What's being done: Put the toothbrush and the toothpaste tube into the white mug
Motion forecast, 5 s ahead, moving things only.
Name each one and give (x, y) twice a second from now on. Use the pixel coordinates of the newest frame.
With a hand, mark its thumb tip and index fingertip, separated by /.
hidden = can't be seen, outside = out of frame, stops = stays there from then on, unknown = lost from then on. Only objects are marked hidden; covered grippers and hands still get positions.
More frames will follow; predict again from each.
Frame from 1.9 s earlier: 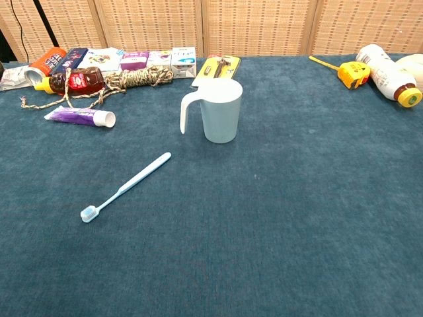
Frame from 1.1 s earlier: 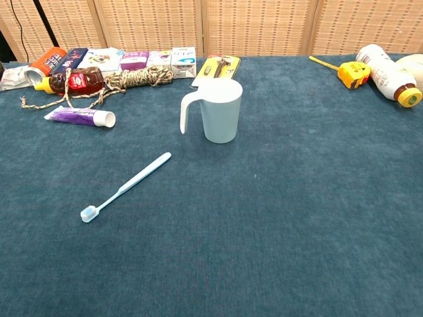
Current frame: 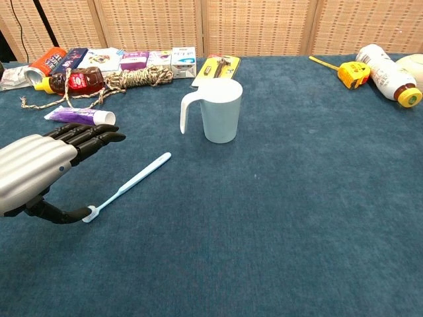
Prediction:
light blue toothbrush: (126, 188) (128, 186) (130, 184) (130, 184) (130, 184) (130, 184) (130, 184) (130, 184) (130, 183) (129, 179) (124, 173)
silver and black robot hand: (90, 211)/(125, 137) (91, 209)/(122, 139) (85, 186)/(111, 123) (108, 193)/(134, 141) (136, 193)/(157, 158) (151, 190)/(164, 170) (153, 188)/(165, 171) (155, 190)/(166, 175) (155, 188)/(163, 177) (153, 186)/(162, 178) (146, 178)/(155, 171)

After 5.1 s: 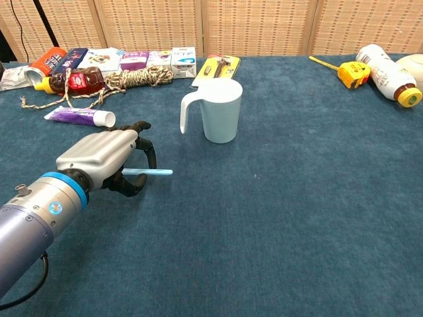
light blue toothbrush: (123, 172) (128, 158) (140, 139) (153, 107) (162, 58) (190, 34) (209, 54) (222, 91) (226, 89) stops
silver and black robot hand: (144, 176)/(153, 169) (142, 156)/(152, 148) (143, 128)/(155, 124) (147, 88)/(157, 88) (155, 36)/(165, 36) (183, 5)/(192, 3) (205, 12)/(214, 9) (203, 22)/(213, 7) (140, 5)/(157, 1) (62, 70)/(86, 3) (51, 123)/(76, 66)

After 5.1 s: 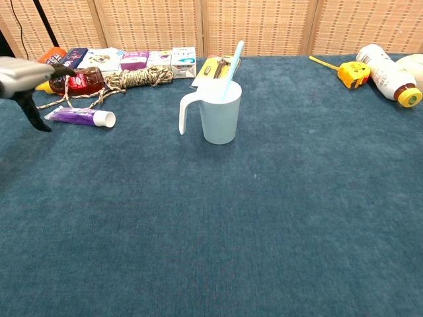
purple toothpaste tube: (81, 117) (81, 117) (81, 117) (76, 118) (73, 118) (71, 112) (69, 113) (79, 96) (87, 73) (112, 43) (158, 35)
silver and black robot hand: (50, 130)/(75, 75) (87, 138)/(114, 85) (99, 134)/(111, 110) (102, 132)/(105, 118) (98, 129)/(101, 115) (98, 117)/(98, 104) (93, 118)/(94, 105) (96, 90)/(87, 86) (102, 60)/(88, 56) (128, 23)/(110, 18) (179, 6)/(161, 2)

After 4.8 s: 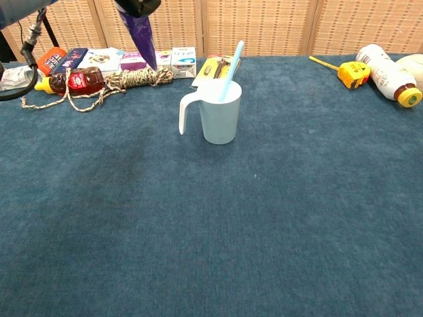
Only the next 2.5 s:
light blue toothbrush: (227, 88) (227, 88) (227, 88) (232, 89) (236, 89) (236, 88)
purple toothpaste tube: (139, 28) (191, 48) (217, 65) (219, 83) (221, 94) (222, 94)
silver and black robot hand: (157, 2)/(139, 0) (214, 18)/(198, 10) (239, 43)/(228, 36) (237, 31)/(226, 27) (236, 24)/(225, 22) outside

